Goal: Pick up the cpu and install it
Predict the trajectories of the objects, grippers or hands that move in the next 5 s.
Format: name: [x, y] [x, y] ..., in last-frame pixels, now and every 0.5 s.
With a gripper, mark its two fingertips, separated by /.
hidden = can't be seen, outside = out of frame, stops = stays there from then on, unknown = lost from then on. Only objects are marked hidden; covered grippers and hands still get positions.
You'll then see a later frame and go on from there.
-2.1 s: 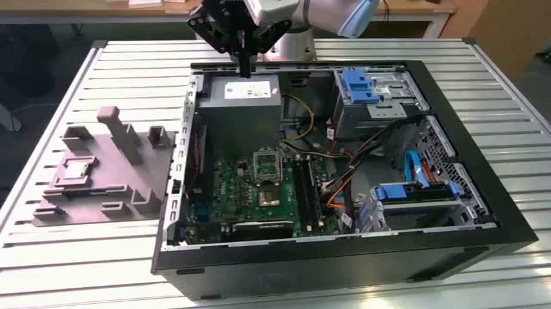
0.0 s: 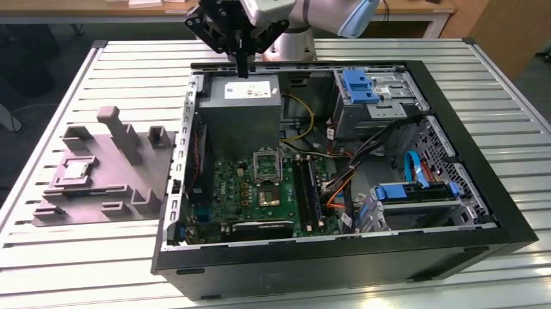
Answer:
gripper: [245, 75]/[245, 75] [244, 75]/[244, 75] [228, 76]/[228, 76] [225, 76]/[225, 76] [224, 76]/[224, 76] [222, 76]/[222, 76] [221, 76]/[221, 76] stops

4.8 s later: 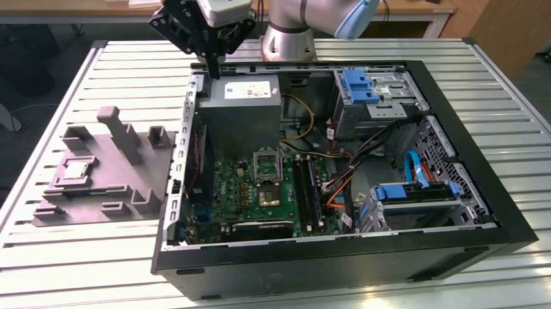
gripper: [217, 77]/[217, 77] [217, 77]/[216, 77] [214, 77]/[213, 77] [212, 77]/[212, 77] [209, 77]/[209, 77] [208, 77]/[208, 77] [207, 77]/[207, 77] stops

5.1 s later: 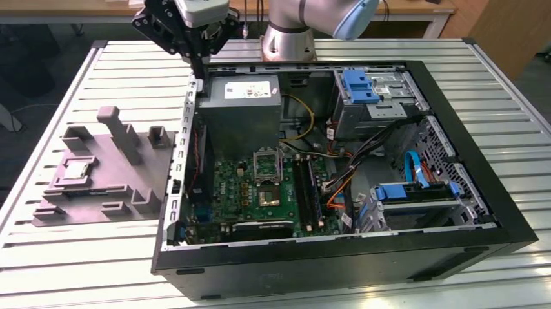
gripper: [203, 77]/[203, 77] [202, 77]/[202, 77] [202, 77]/[201, 77] [201, 77]/[201, 77] [200, 77]/[200, 77] [199, 77]/[199, 77] [198, 77]/[198, 77] [197, 78]/[197, 78] [192, 78]/[192, 78] stops

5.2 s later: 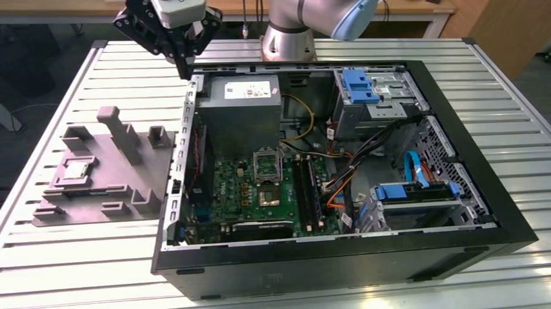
gripper: [188, 78]/[188, 78] [186, 78]/[186, 78] [181, 79]/[181, 79] [173, 79]/[172, 79] [172, 80]/[171, 80] [171, 80]/[170, 80] [169, 80]/[169, 80] [167, 80]/[167, 80] [165, 80]/[165, 80] stops

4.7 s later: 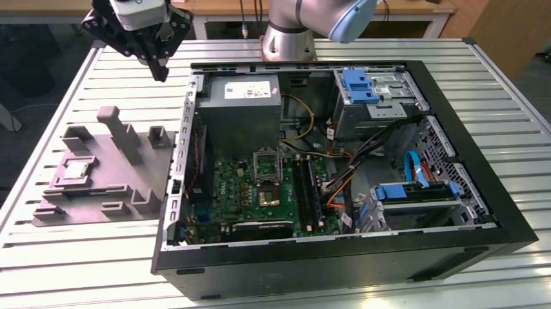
gripper: [163, 80]/[163, 80] [162, 80]/[162, 80] [161, 80]/[161, 80] [160, 80]/[160, 80] [159, 80]/[159, 80] [158, 80]/[158, 80] [157, 80]/[157, 80] [156, 80]/[156, 80] [155, 80]/[154, 80] [152, 81]/[151, 81] [147, 81]/[147, 81]

